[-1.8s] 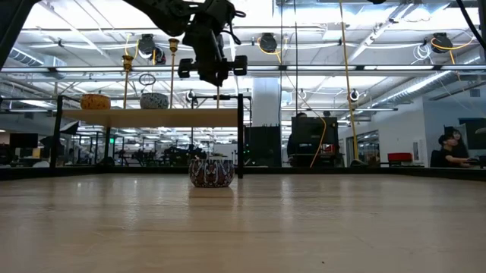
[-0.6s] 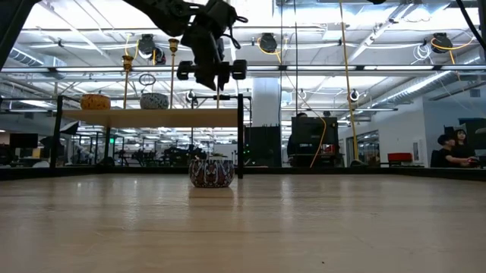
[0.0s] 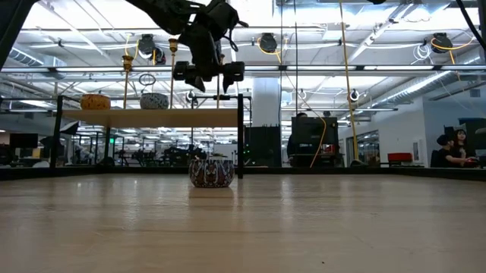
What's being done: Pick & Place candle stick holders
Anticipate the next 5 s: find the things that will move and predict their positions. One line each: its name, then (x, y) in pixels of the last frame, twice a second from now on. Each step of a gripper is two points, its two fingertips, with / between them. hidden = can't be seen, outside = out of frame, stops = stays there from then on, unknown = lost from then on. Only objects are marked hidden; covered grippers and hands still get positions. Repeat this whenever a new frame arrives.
robot's left gripper: (207, 89)/(228, 89) (192, 67)/(211, 68) (176, 63)/(197, 55) outside outside outside outside outside outside outside outside
robot's right gripper: outside outside outside outside outside outside (221, 32)/(226, 64) (204, 95)/(211, 113) (220, 137)/(224, 142) (215, 164)/(221, 164) (208, 163)/(216, 164)

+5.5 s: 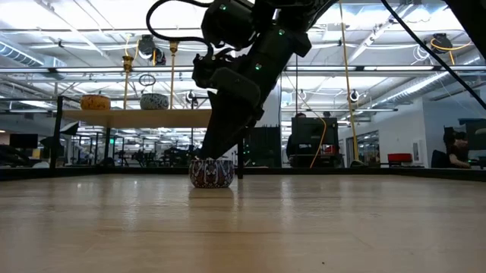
dark patterned round candle holder: (212, 174) (211, 174) (210, 168) (212, 134) (212, 80) (225, 76) (219, 86) (217, 93) (217, 91) (210, 101) (210, 101)
robot's right gripper: (203, 161)/(213, 163) (199, 188)/(210, 188) (203, 189)/(216, 190) (205, 142)/(219, 150) (200, 78)/(215, 92) (216, 78)/(230, 87) (211, 87)/(225, 96) (210, 95)/(223, 103) (209, 96)/(222, 103) (207, 111)/(220, 117) (209, 113)/(222, 118)

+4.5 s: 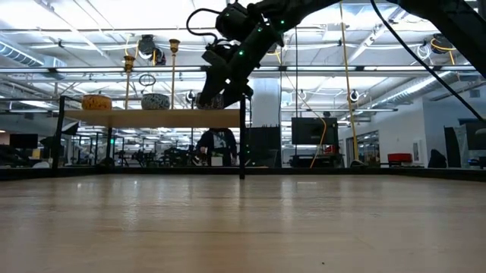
robot's left gripper: outside outside outside outside outside outside (190, 12)/outside (208, 54)/(216, 49) (211, 69)/(218, 66) (204, 78)/(212, 77) (206, 82)/(214, 80)
robot's right gripper: (207, 111)/(220, 117) (209, 113)/(222, 118) (214, 110)/(227, 115) (212, 108)/(227, 114) (205, 89)/(221, 98) (220, 21)/(234, 39) outside outside outside stops

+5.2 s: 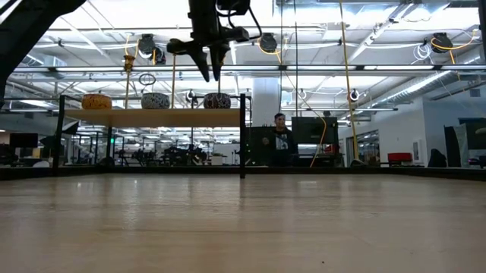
robot's left gripper: (207, 82)/(215, 80) (204, 87)/(212, 86) (203, 90)/(212, 88) (202, 90)/(210, 89) (204, 55)/(211, 51) (206, 62)/(206, 62) (210, 77)/(211, 77) (201, 84)/(210, 82) (201, 90)/(209, 89) stops
robot's right gripper: outside outside outside outside outside outside outside outside outside/(324, 0) outside outside

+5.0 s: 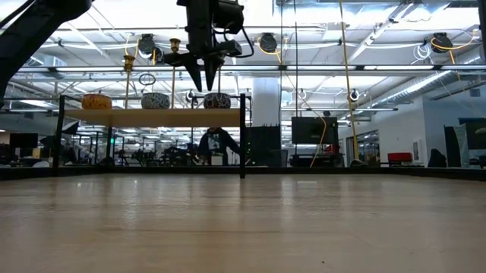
robot's left gripper: (199, 91)/(207, 90) (199, 91)/(208, 90) (200, 94)/(209, 93) (194, 102)/(203, 101) (198, 102)/(207, 101) (199, 96)/(207, 95) (200, 95)/(208, 94) stops

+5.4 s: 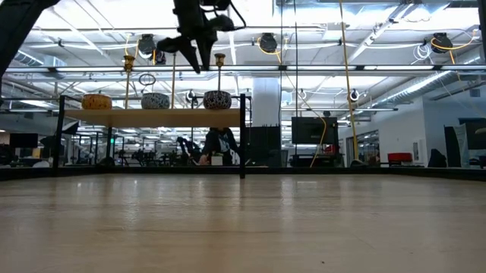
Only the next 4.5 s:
robot's left gripper: (200, 74)/(208, 71) (220, 68)/(220, 68) (222, 86)/(222, 86) (221, 89)/(221, 89) (224, 98)/(224, 98) (220, 99)/(220, 99) (220, 99)/(220, 99) (219, 100)/(219, 100) (226, 86)/(226, 86) (202, 2)/(202, 2)

